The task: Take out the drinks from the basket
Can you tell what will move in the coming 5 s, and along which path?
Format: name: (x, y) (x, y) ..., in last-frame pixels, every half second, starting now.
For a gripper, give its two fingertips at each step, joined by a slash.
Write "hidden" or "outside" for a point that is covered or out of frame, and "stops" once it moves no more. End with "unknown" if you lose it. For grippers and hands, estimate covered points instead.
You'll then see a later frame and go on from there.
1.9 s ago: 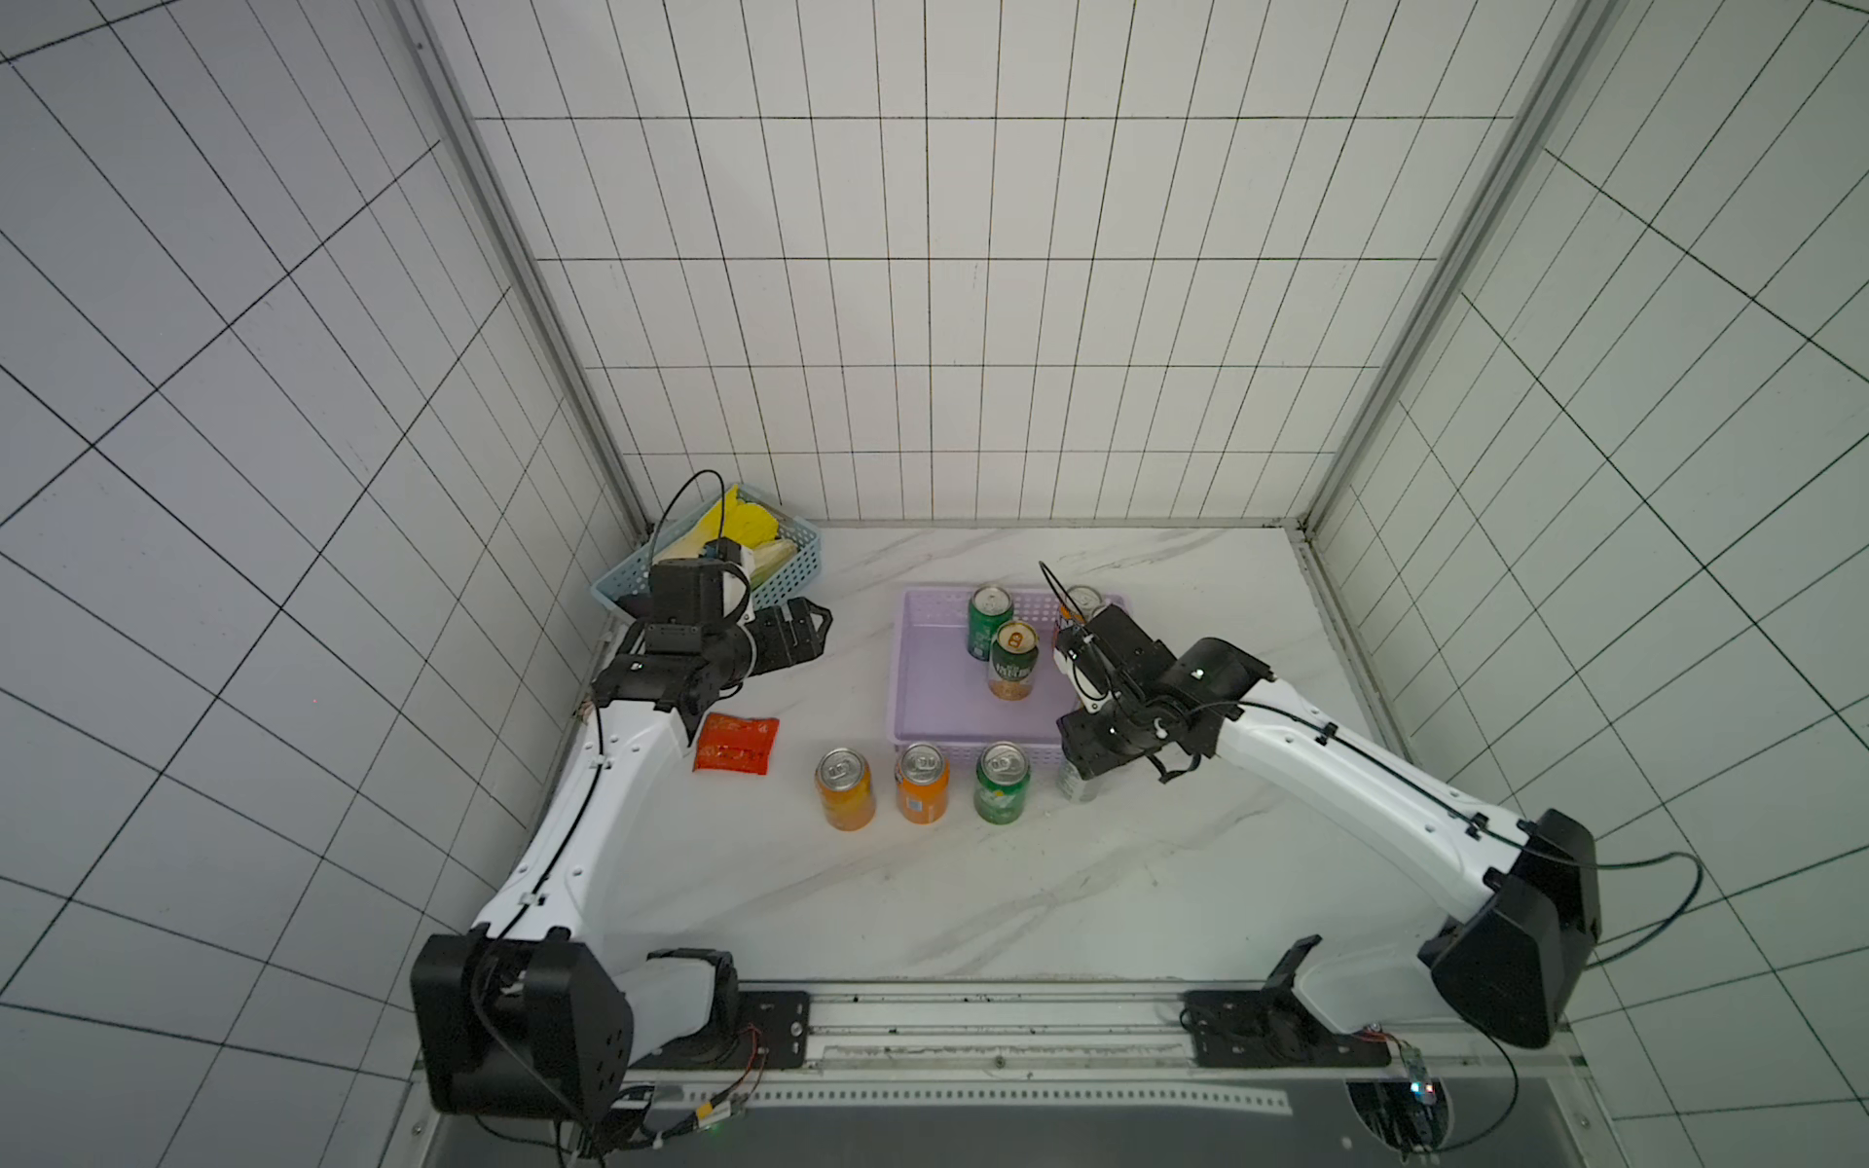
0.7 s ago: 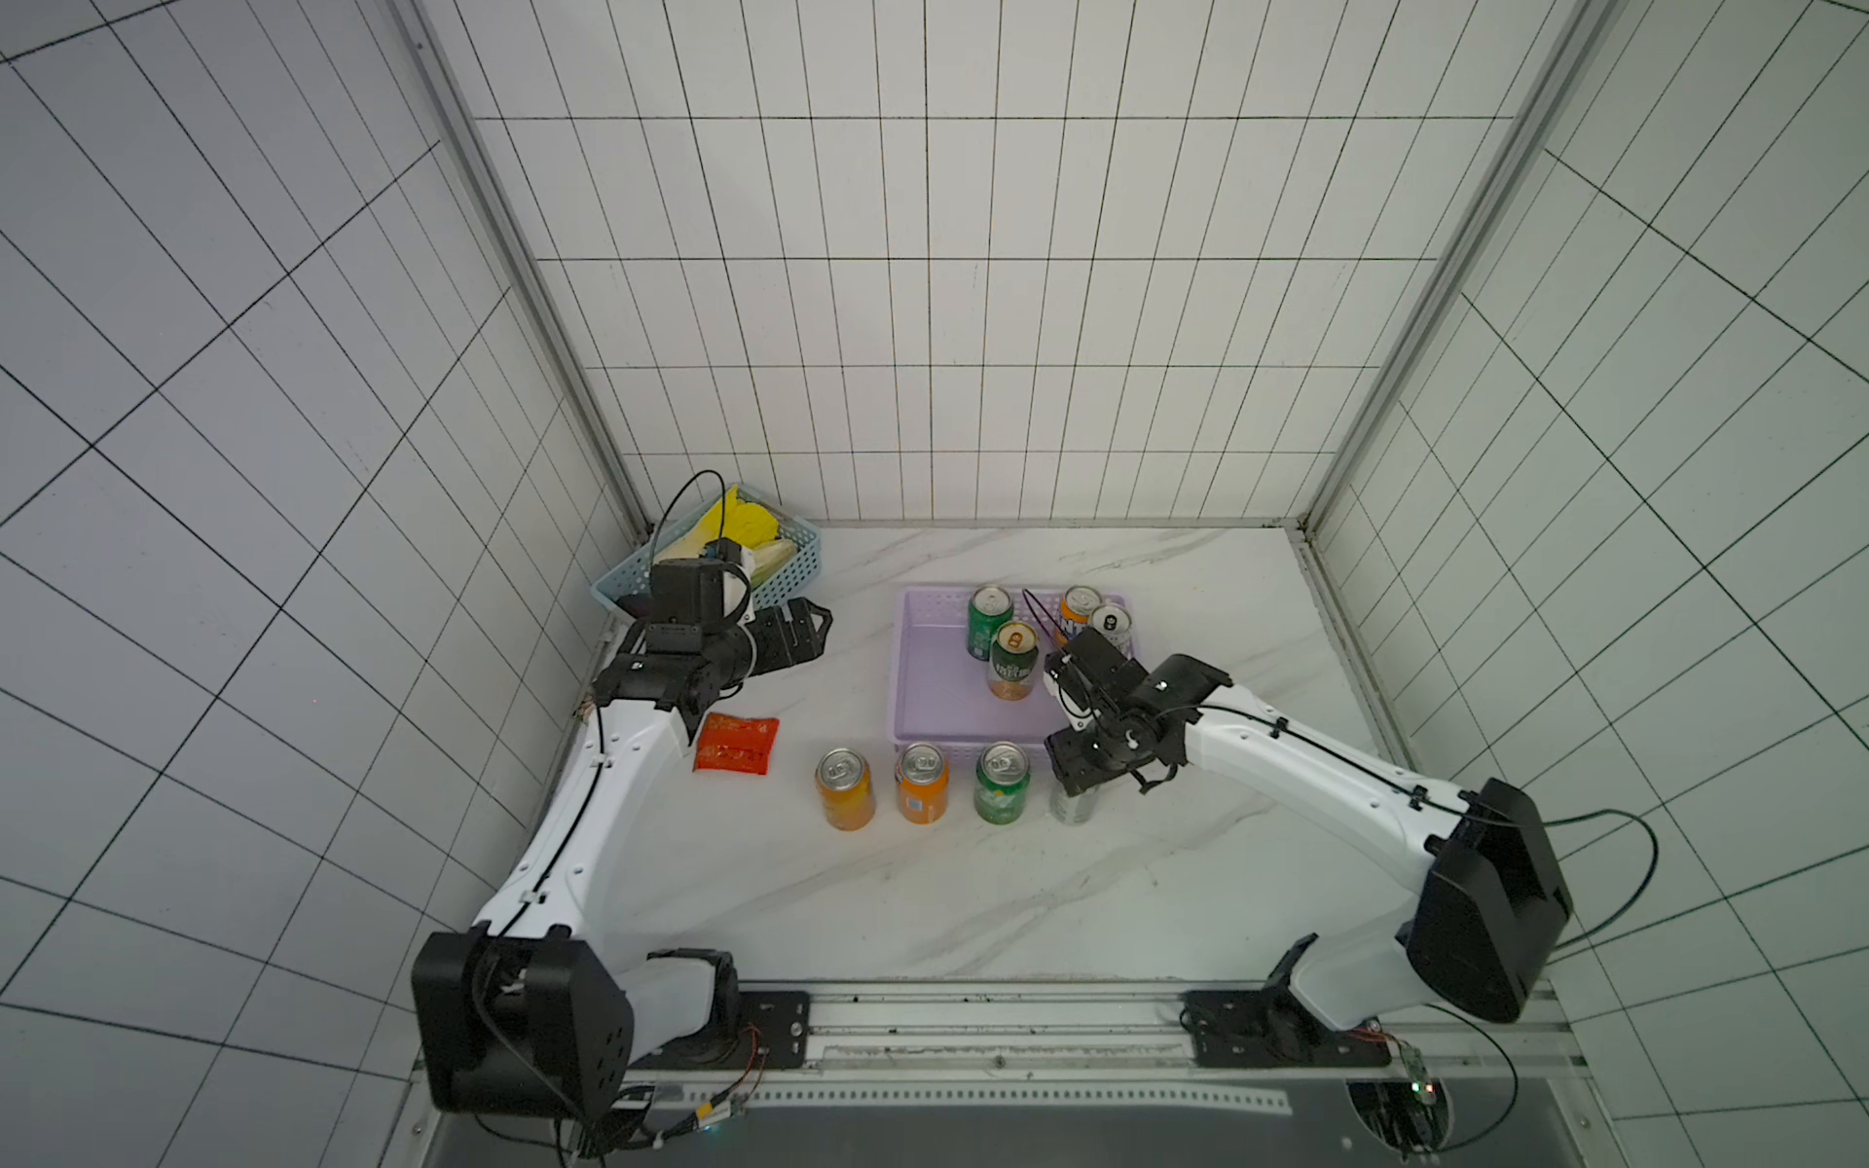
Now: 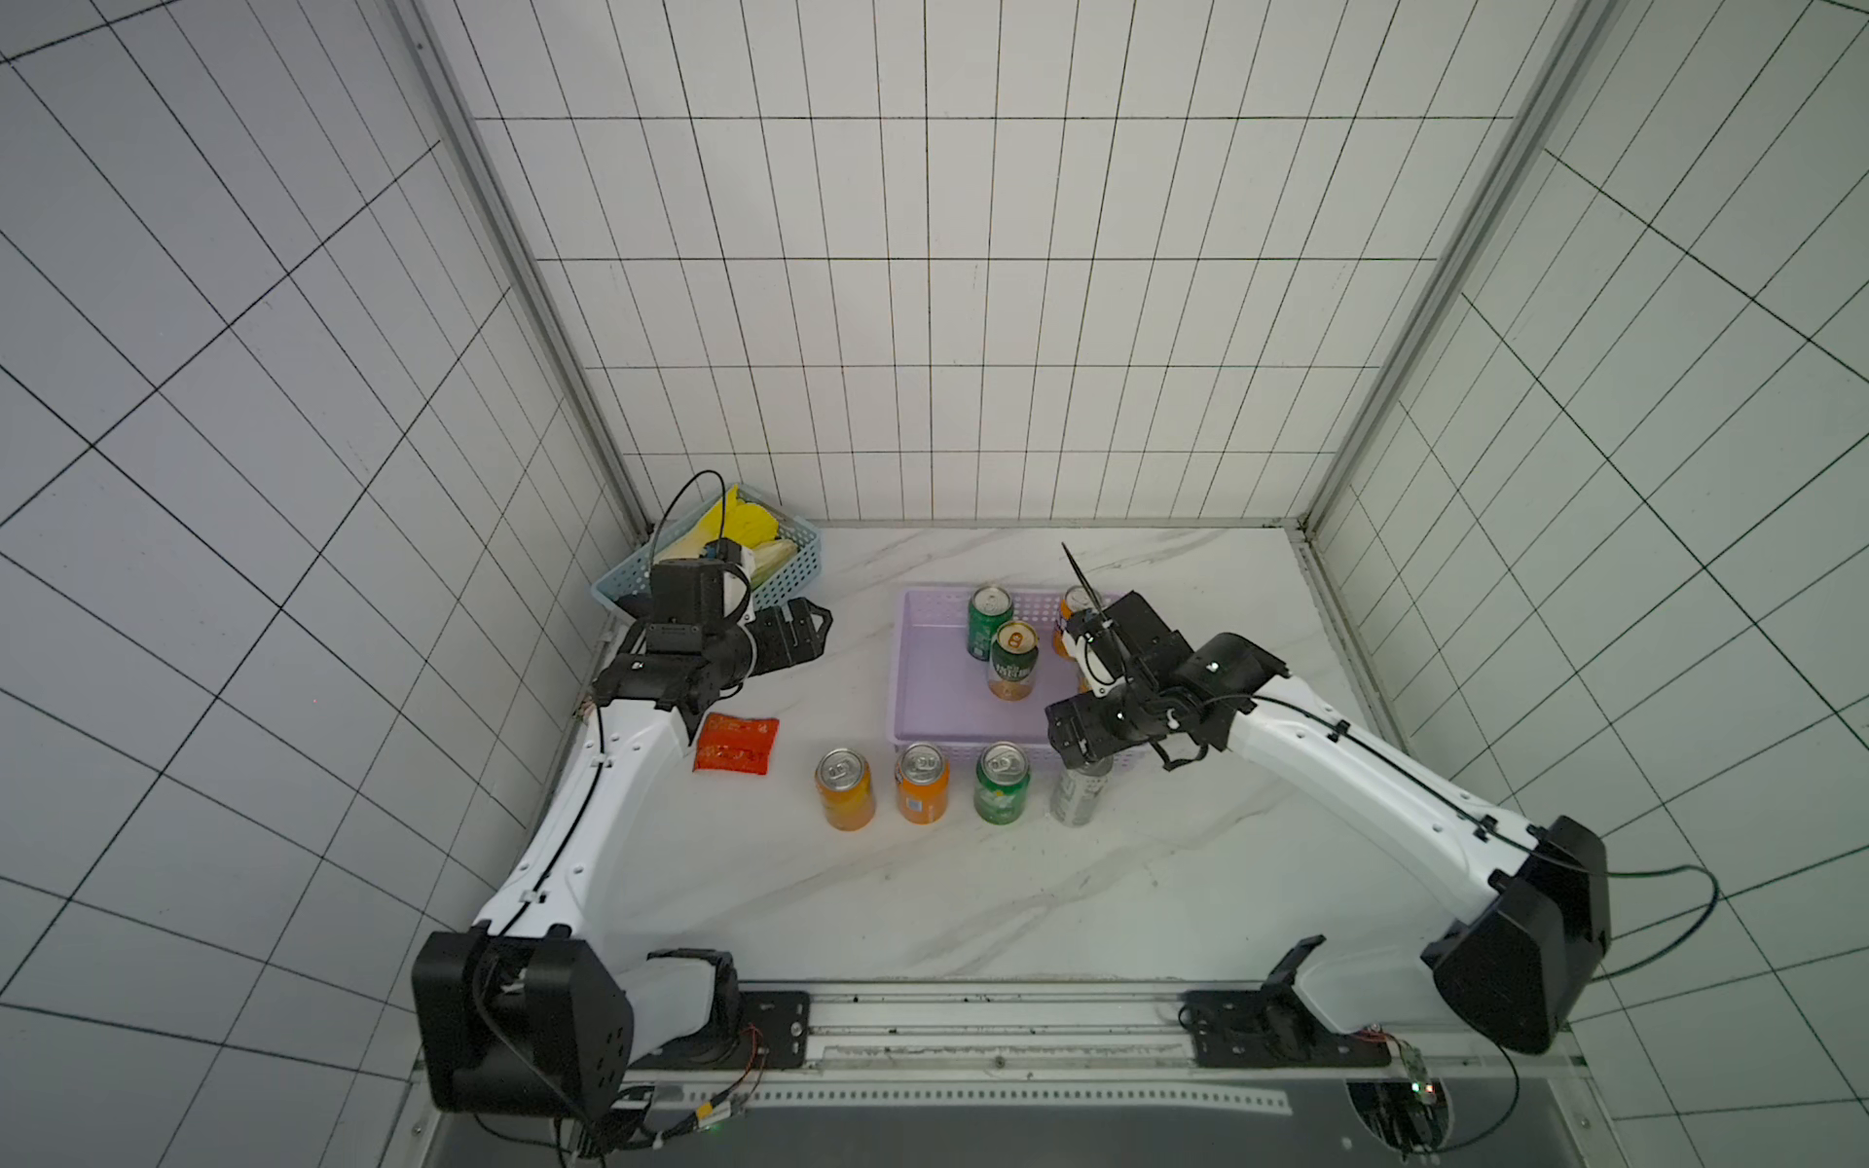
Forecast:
orange can: hidden (1098, 704) (1098, 704) (1098, 704) (1098, 704) (1105, 704) (1124, 704) (1144, 711) (1166, 745) (1172, 766) (1169, 778)
robot's right gripper: (1055, 737)/(1127, 712) (1090, 682)/(1162, 667) (1079, 695)/(1148, 680) (1075, 699)/(1136, 686) (1077, 699)/(1127, 688) (1080, 702)/(1127, 692) (1095, 687)/(1144, 676) (1125, 694)/(1177, 682) (1147, 731)/(1202, 721) (1152, 755)/(1207, 746) (1147, 769)/(1202, 761)

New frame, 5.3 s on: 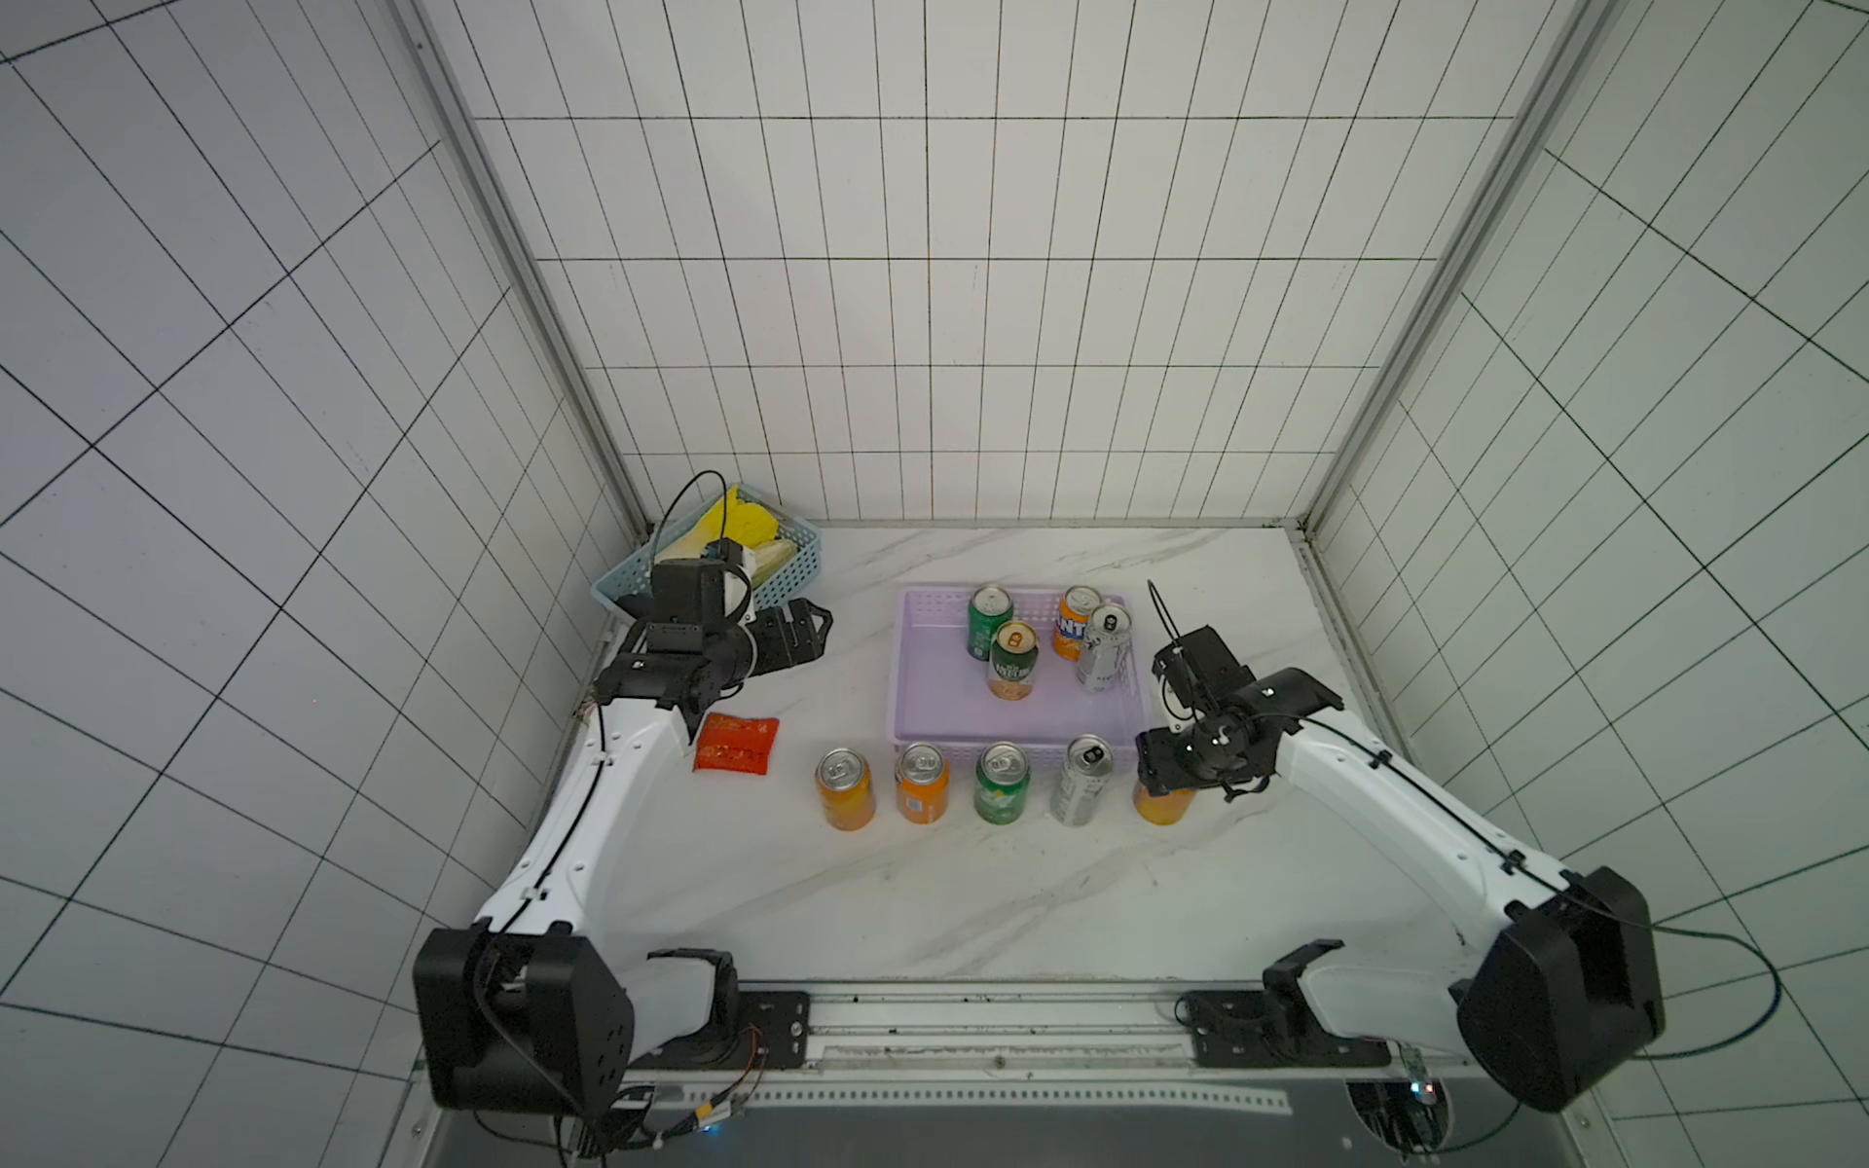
robot's left gripper: (761, 639)/(826, 621) (761, 639)/(826, 621) (763, 639)/(827, 621) (763, 639)/(827, 621) (763, 639)/(828, 622) (764, 640)/(828, 622) (764, 641)/(828, 623) (785, 635)/(852, 622) (853, 617)/(924, 620) (895, 624)/(963, 637) (940, 616)/(1006, 635)
robot's right gripper: (1144, 775)/(1197, 767) (1141, 786)/(1193, 779) (1137, 783)/(1196, 777) (1131, 777)/(1207, 770) (1136, 728)/(1216, 723) (1178, 684)/(1260, 686) (1203, 656)/(1282, 664) stops

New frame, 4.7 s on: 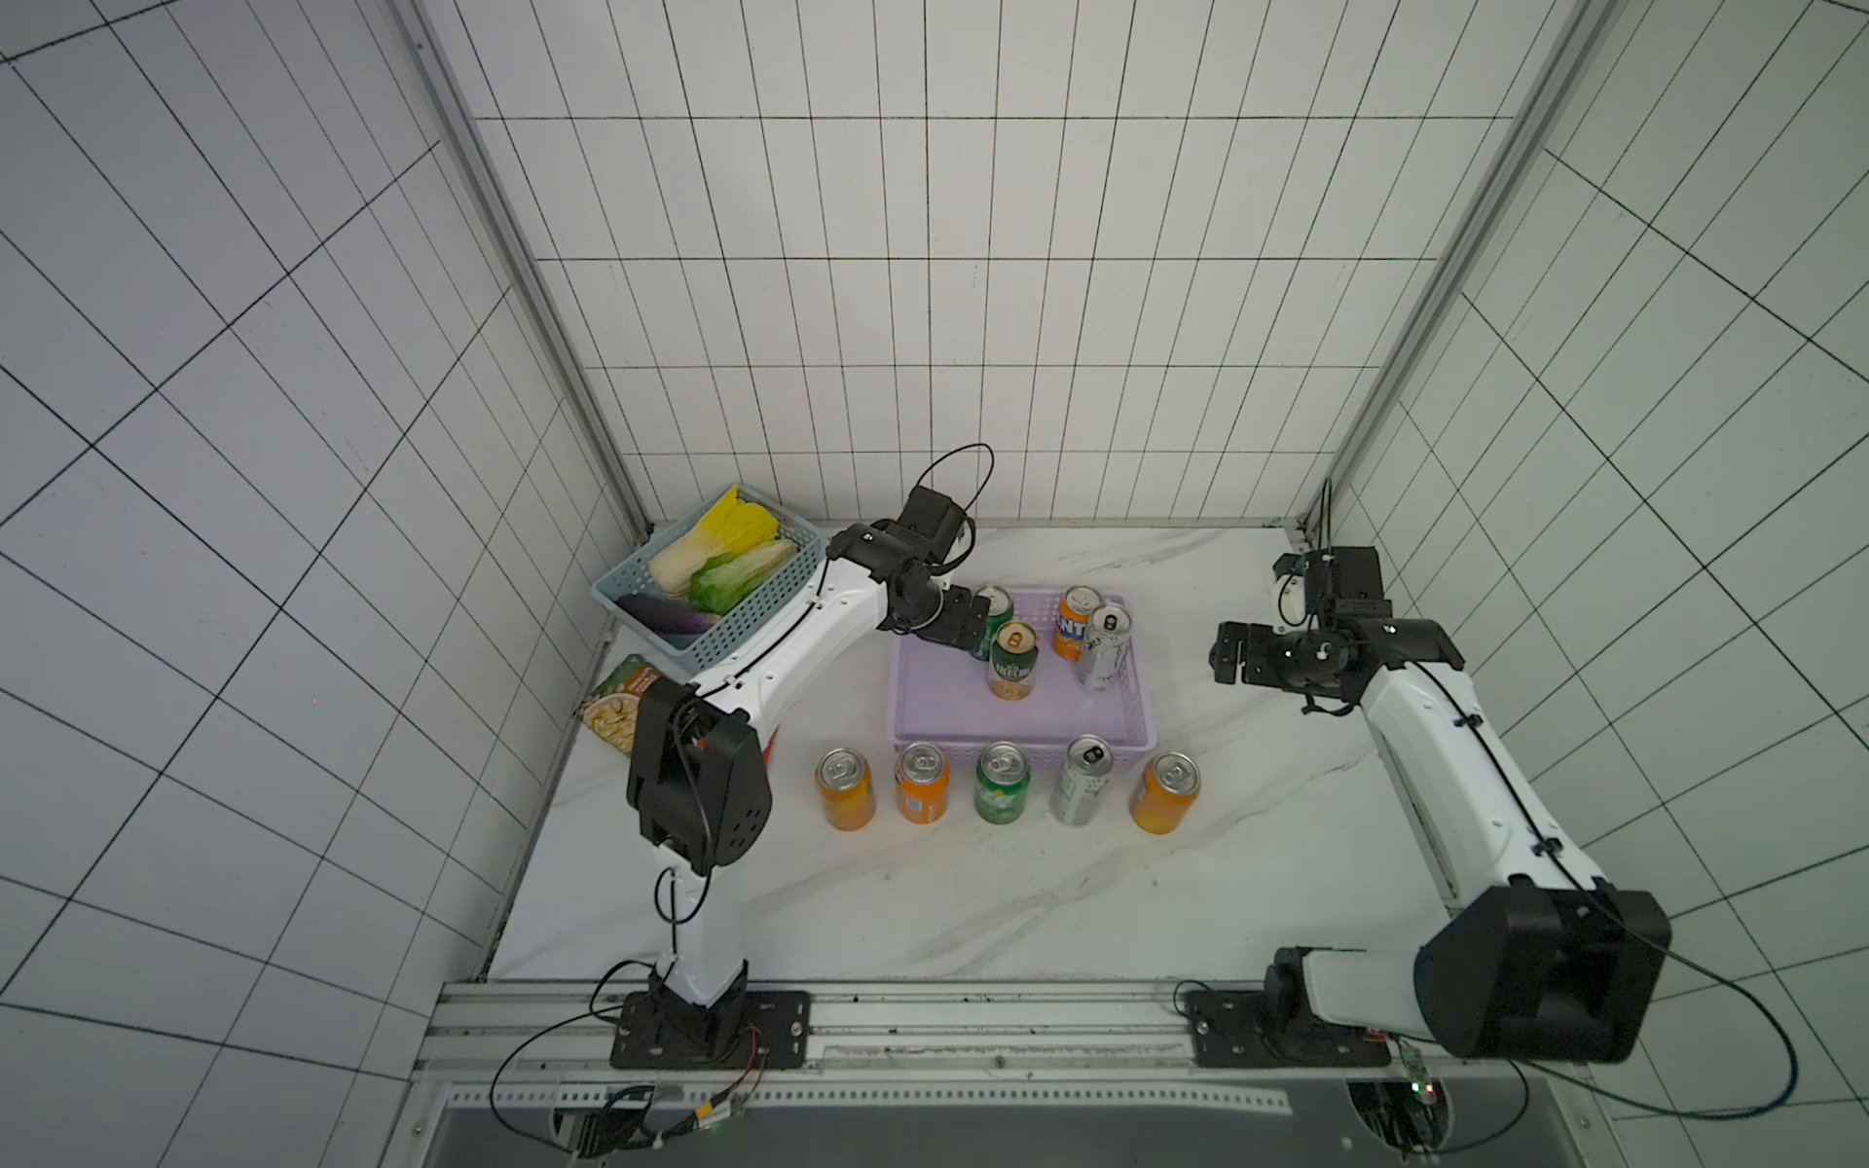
green and gold can: (1010, 660) (1010, 660) (1010, 660) (1010, 660) (1010, 660) (1010, 660) (993, 675) (972, 670) (940, 680) (901, 747) (872, 806)
robot's left gripper: (913, 620)/(979, 636) (959, 622)/(1025, 643) (980, 635)/(1042, 656) (989, 645)/(1045, 662) (996, 645)/(1044, 659) (998, 649)/(1039, 661) (981, 658)/(1024, 672) (958, 643)/(1005, 657) (916, 655)/(966, 670) (878, 714)/(931, 730) (847, 782)/(900, 798)

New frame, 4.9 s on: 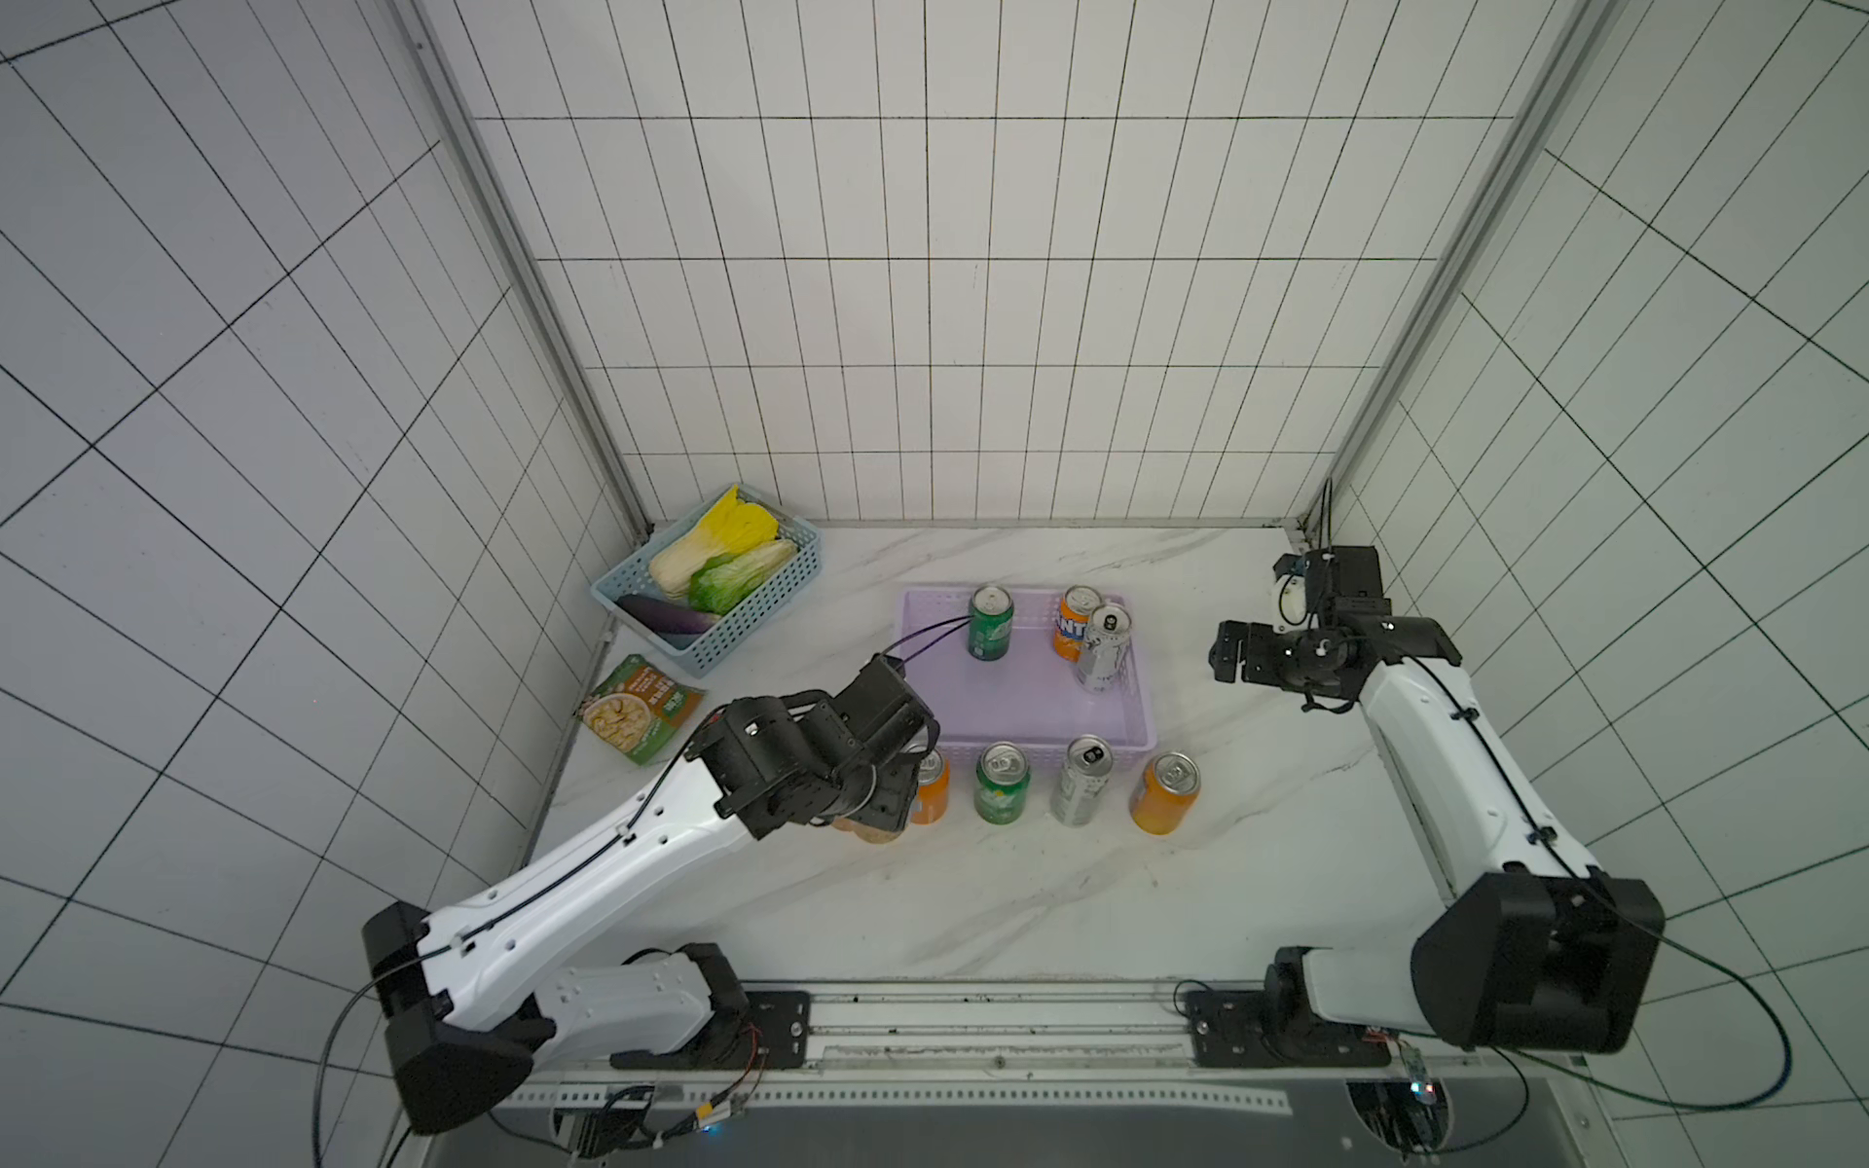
green and gold can: (873, 800) (867, 829) (870, 845) stops
robot's left gripper: (852, 773)/(905, 790) (843, 806)/(896, 819) (846, 826)/(897, 836) (849, 836)/(898, 846) (850, 839)/(899, 849) (844, 836)/(905, 846) (844, 797)/(918, 810) (858, 743)/(937, 764) (876, 682)/(952, 703) (923, 635)/(995, 659) (962, 613)/(1030, 637)

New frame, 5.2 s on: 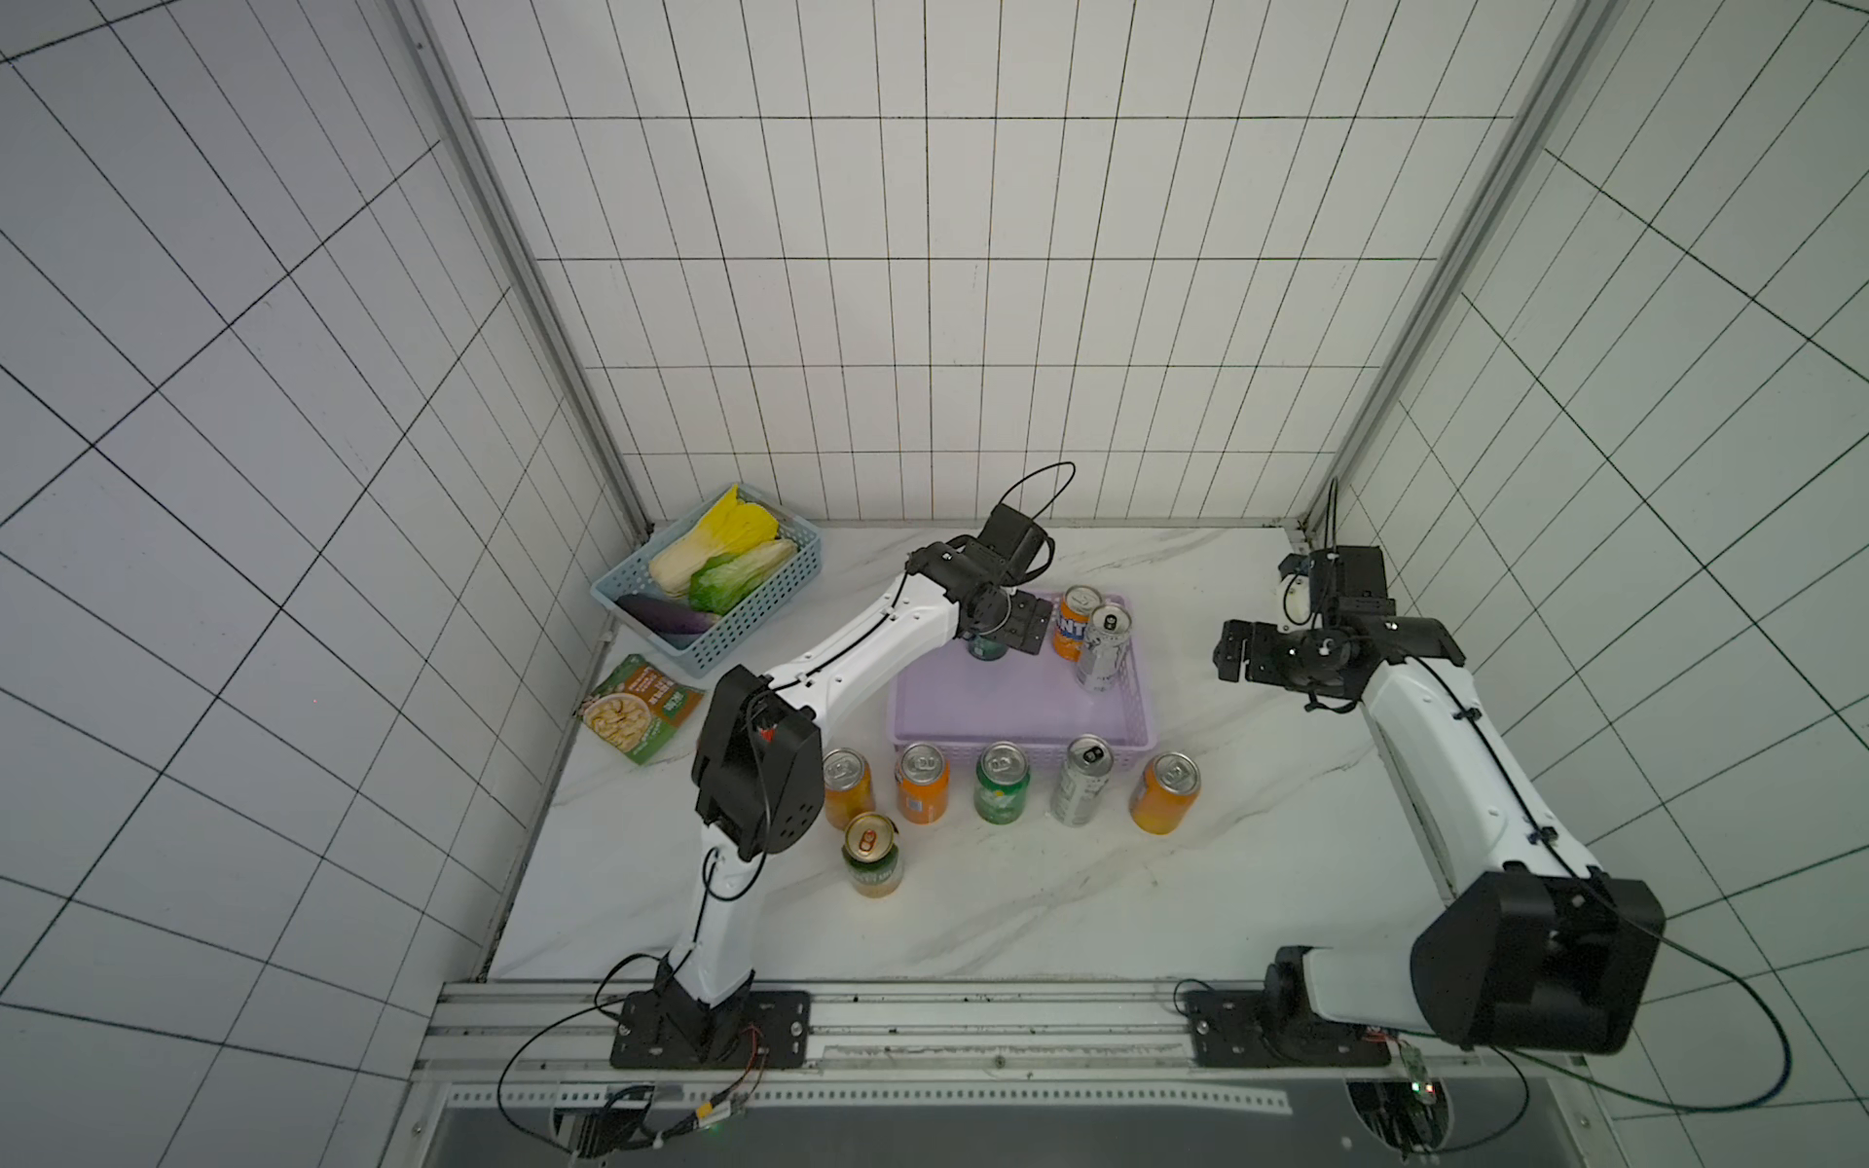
robot's left gripper: (967, 607)/(1033, 629) (964, 598)/(1026, 615) (971, 604)/(1017, 617) (973, 606)/(1012, 617) (961, 614)/(1002, 627) (951, 630)/(1000, 648) (945, 707)/(995, 735) (938, 781)/(986, 812) (946, 820)/(991, 850) stops

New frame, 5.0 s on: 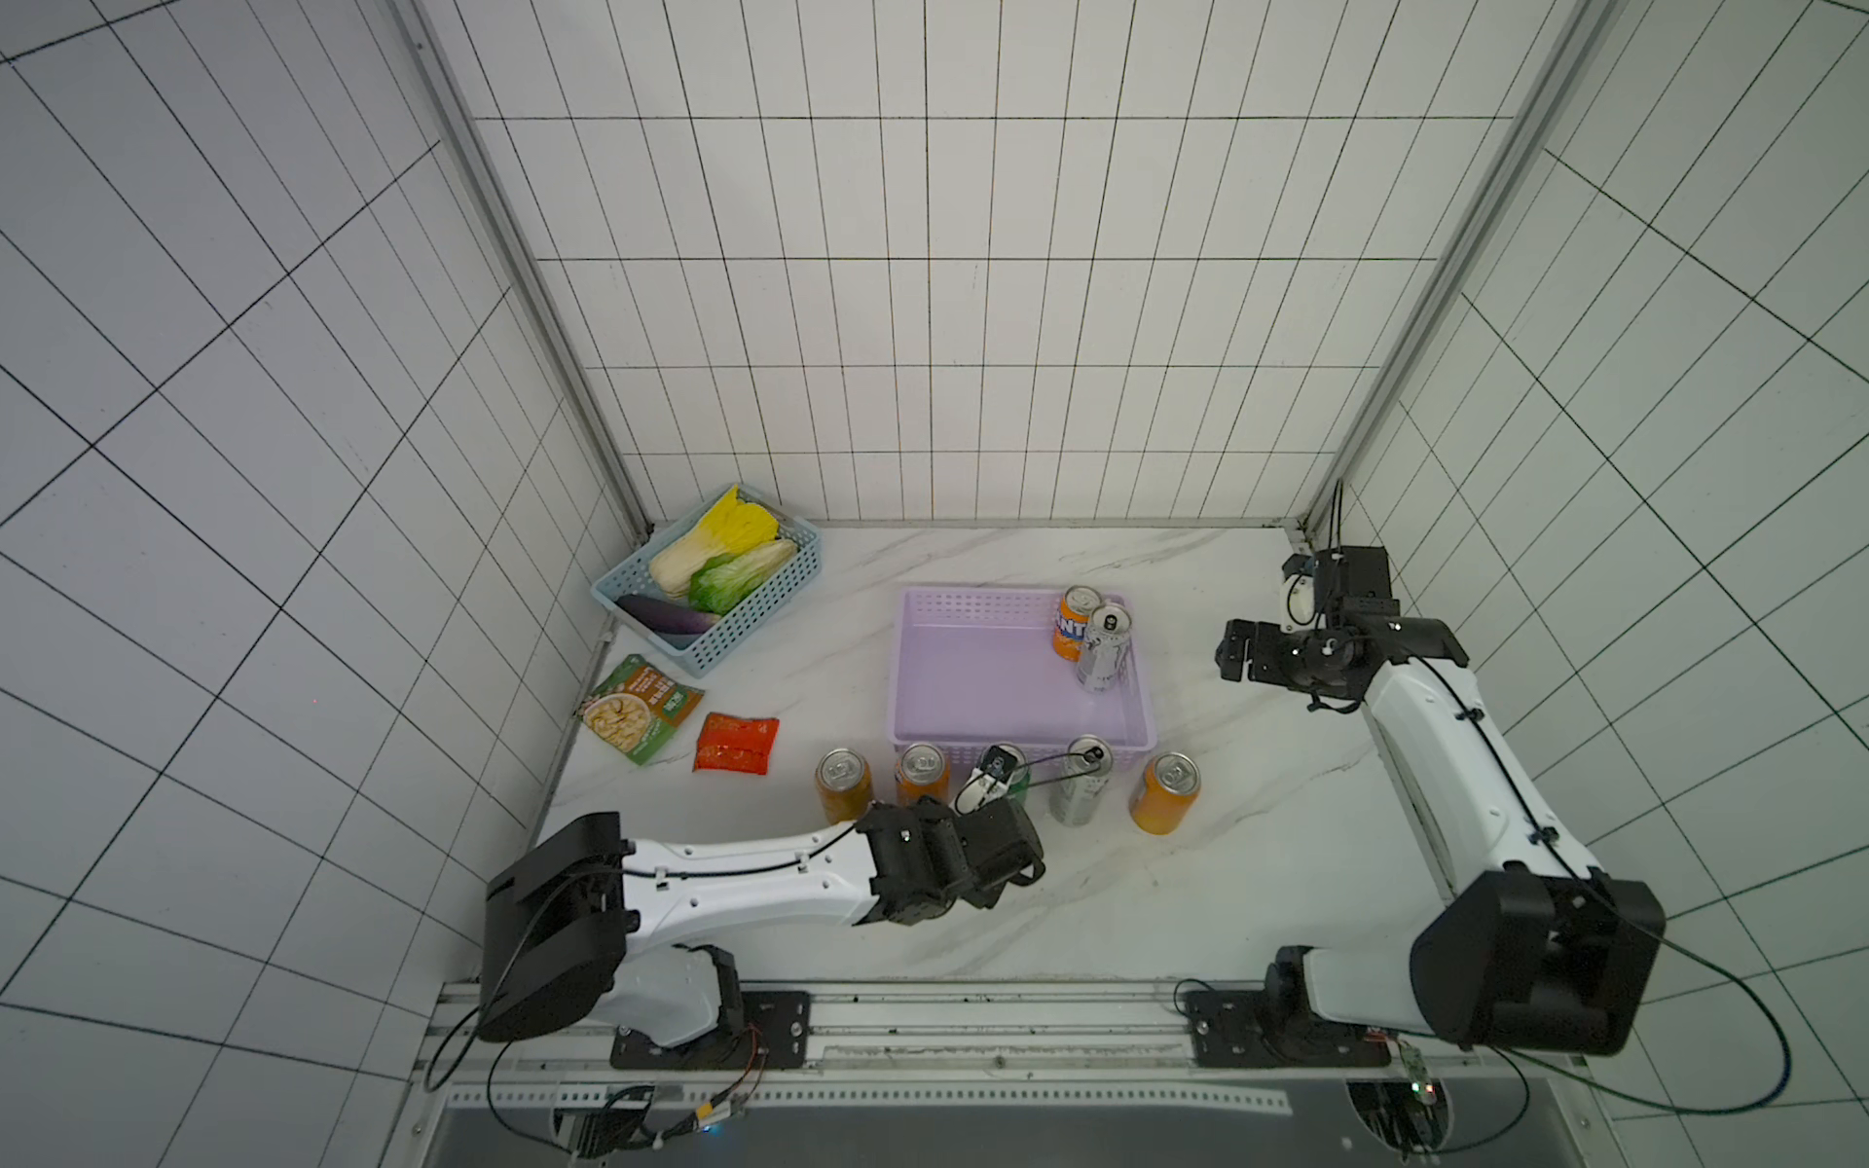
robot's left gripper: (943, 817)/(999, 851) (946, 782)/(1018, 822) (943, 712)/(1017, 748) (1011, 650)/(1080, 689) (1061, 616)/(1125, 656) (1086, 604)/(1143, 641) (1092, 607)/(1141, 638) (1101, 609)/(1136, 631) (1098, 613)/(1131, 634) (1088, 612)/(1121, 635) (1085, 623)/(1122, 653)

